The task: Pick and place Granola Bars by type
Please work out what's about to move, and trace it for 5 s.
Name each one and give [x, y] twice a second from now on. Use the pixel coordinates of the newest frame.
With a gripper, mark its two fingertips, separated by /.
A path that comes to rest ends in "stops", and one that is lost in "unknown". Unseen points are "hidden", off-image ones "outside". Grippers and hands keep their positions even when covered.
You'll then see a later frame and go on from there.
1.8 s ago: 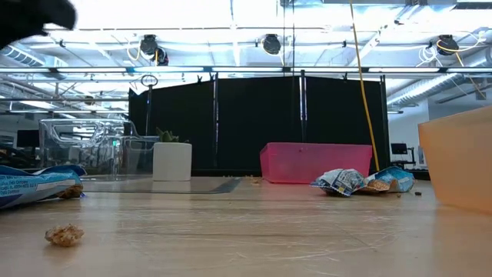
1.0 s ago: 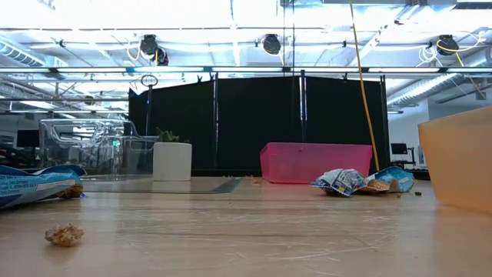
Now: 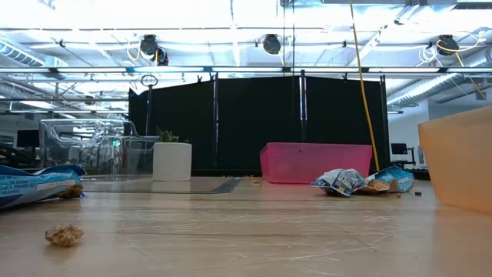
granola bar in blue wrapper: hidden hidden hidden hidden hidden hidden [5, 99] [108, 58] [225, 29] hidden hidden
robot's left gripper: outside outside outside outside outside outside outside [105, 39]/[105, 39] outside outside outside

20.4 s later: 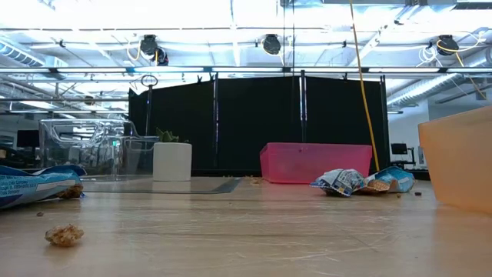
robot's right gripper: outside outside outside outside outside outside outside outside outside outside [467, 21]/[428, 45]

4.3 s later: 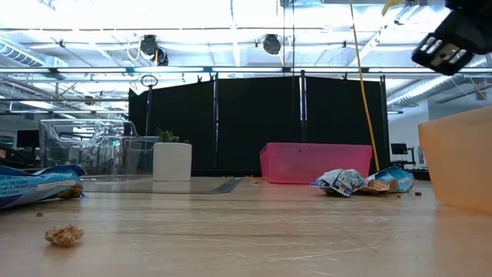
granola bar in torn blue wrapper: [387, 181] [387, 181] [387, 181] [387, 181] [387, 181] [387, 181] [388, 181] [387, 179] [381, 163] [374, 148] [371, 138]
robot's right gripper: outside outside/[472, 41] [424, 26]/[388, 43] [411, 82]/[376, 90] [396, 111]/[363, 118] [408, 133]/[373, 141] [410, 157]/[376, 159] [423, 176]/[387, 178] [411, 187]/[382, 185] [401, 187]/[399, 187] [378, 95]/[376, 95]

